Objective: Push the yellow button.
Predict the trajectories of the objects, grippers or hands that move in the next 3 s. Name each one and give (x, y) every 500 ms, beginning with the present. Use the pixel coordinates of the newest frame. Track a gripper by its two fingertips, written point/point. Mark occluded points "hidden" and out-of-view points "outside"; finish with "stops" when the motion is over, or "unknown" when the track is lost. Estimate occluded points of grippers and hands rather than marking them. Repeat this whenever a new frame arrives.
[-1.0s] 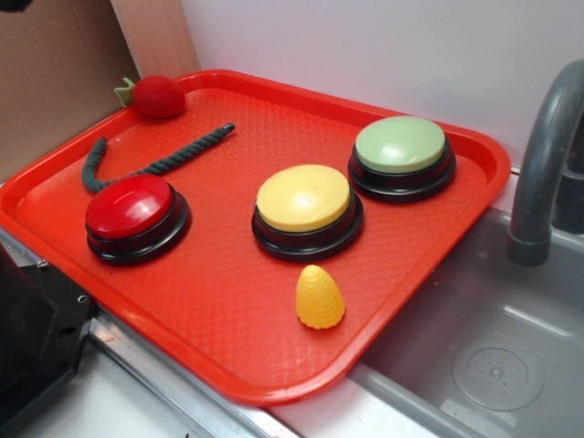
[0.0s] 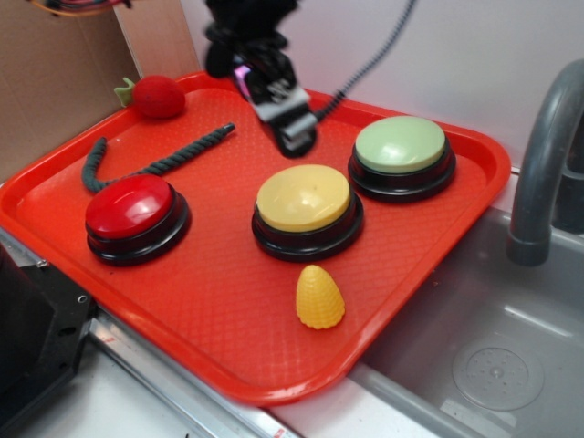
robot's right gripper: (268, 104)/(300, 144) (313, 148)/(345, 187) (309, 169)/(338, 209) (305, 167)/(332, 208) (299, 133)/(328, 173) (289, 116)/(319, 155) (285, 102)/(314, 140)

